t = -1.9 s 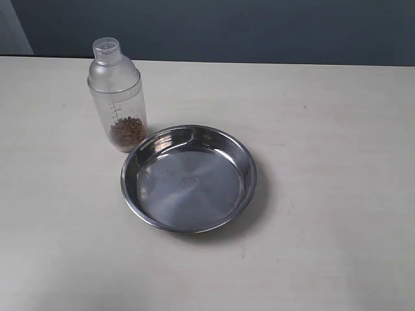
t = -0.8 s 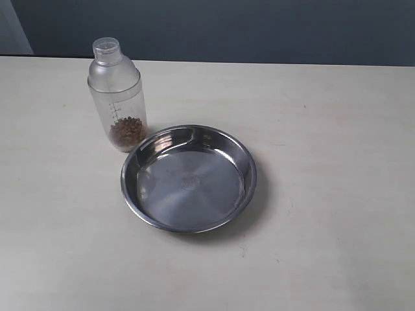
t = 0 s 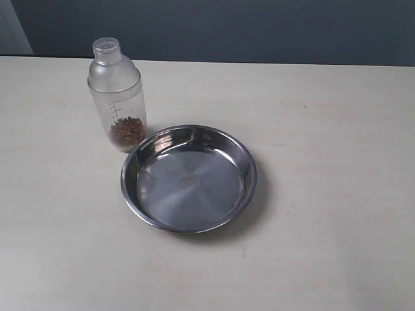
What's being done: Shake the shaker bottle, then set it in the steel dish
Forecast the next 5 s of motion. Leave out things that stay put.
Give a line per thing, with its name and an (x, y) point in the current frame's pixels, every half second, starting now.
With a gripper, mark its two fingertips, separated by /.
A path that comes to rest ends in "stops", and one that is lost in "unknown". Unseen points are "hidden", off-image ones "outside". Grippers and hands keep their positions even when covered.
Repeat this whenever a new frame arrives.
clear plastic shaker bottle: (118, 97) (118, 97) (118, 97) (118, 97) (118, 97) (118, 97) (118, 97) (119, 97) (122, 94) (126, 91) (130, 91)
robot's left gripper: outside outside (83, 39)/(114, 47) outside/(115, 9) outside/(29, 0) (43, 22)/(95, 43) (75, 78)/(119, 105) (74, 89)/(116, 114) (89, 88)/(129, 108) (91, 82)/(130, 101) (104, 70)/(142, 89)

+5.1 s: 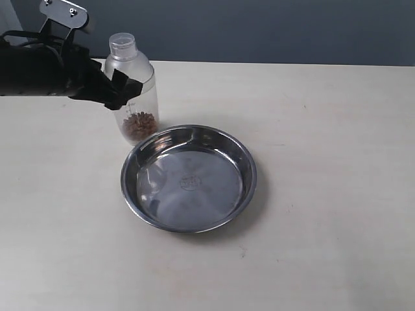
clear plastic shaker bottle: (132, 91) (132, 91) (137, 89) (139, 88) (139, 88) (138, 88) (141, 88) (143, 87) (143, 87) (105, 42) (102, 65)
robot's left gripper: (101, 70)/(139, 89) (91, 71)/(140, 88) (115, 91)/(156, 110) (125, 76)/(164, 94) (126, 75)/(166, 94) (121, 74)/(156, 94) (133, 93)/(163, 113) (135, 92)/(162, 110) (135, 91)/(162, 109) (94, 42)/(128, 58) (91, 68)/(124, 86)

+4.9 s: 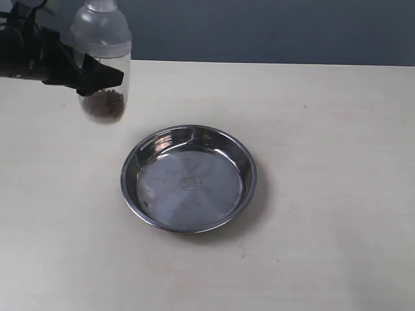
clear plastic shaker bottle: (102, 60) (103, 88) (100, 42) (64, 39) (58, 54) (72, 82) (89, 95) (105, 93) (110, 95) (108, 100) (104, 109)
robot's left gripper: (90, 57)/(123, 75) (91, 89)/(123, 109) (85, 50)/(118, 41) outside (20, 24)/(71, 35) (46, 70)/(92, 99) (69, 97)/(106, 119) (93, 90)/(124, 108) (98, 97)/(128, 114) (99, 104)/(126, 123) (94, 108)/(121, 129)

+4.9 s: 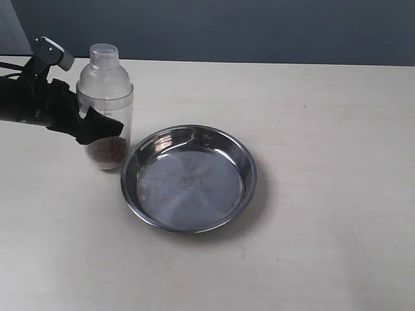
clear plastic shaker bottle: (105, 108) (102, 114) (101, 115) (100, 115) (100, 115) (100, 114) (101, 111) (101, 107) (95, 91) (84, 71) (68, 35)
robot's left gripper: (95, 107)/(122, 127) (93, 112)/(121, 131) (87, 109)/(120, 131) (86, 108)/(118, 132) (86, 108)/(121, 126) (88, 90)/(124, 109) (94, 93)/(127, 116) (99, 88)/(127, 109) (72, 22)/(108, 48) outside/(99, 5) (70, 42)/(112, 62)

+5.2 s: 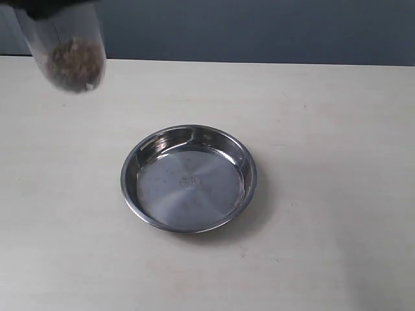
clear plastic shaker bottle: (60, 13) (55, 14) (77, 91) (70, 107) (70, 105) (66, 93) (61, 56) (54, 26) (66, 110) (68, 100) (60, 44)
robot's left gripper: outside outside (72, 65)/(114, 83) (42, 26)/(93, 43) (60, 32)/(106, 52) outside/(96, 0) outside outside/(86, 2) (47, 60)/(96, 75) (62, 91)/(108, 107) (67, 78)/(112, 96)

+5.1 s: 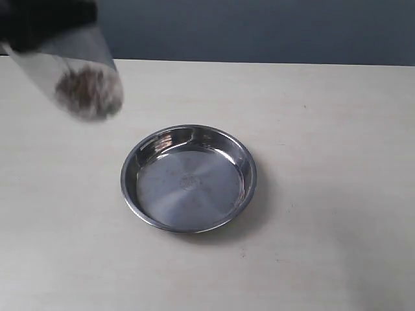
clear plastic shaker bottle: (58, 32) (58, 92) (51, 84) (55, 82) (73, 74) (64, 54) (44, 67) (56, 112) (74, 143) (47, 110) (54, 108)
robot's left gripper: outside/(93, 1) (41, 31)/(92, 42) (40, 33)/(91, 55) (39, 32)/(91, 54) outside/(95, 8) outside/(92, 2) (17, 13)/(74, 32) (53, 71)/(103, 85) (68, 94)/(118, 111) (31, 68)/(89, 97) outside/(75, 13)

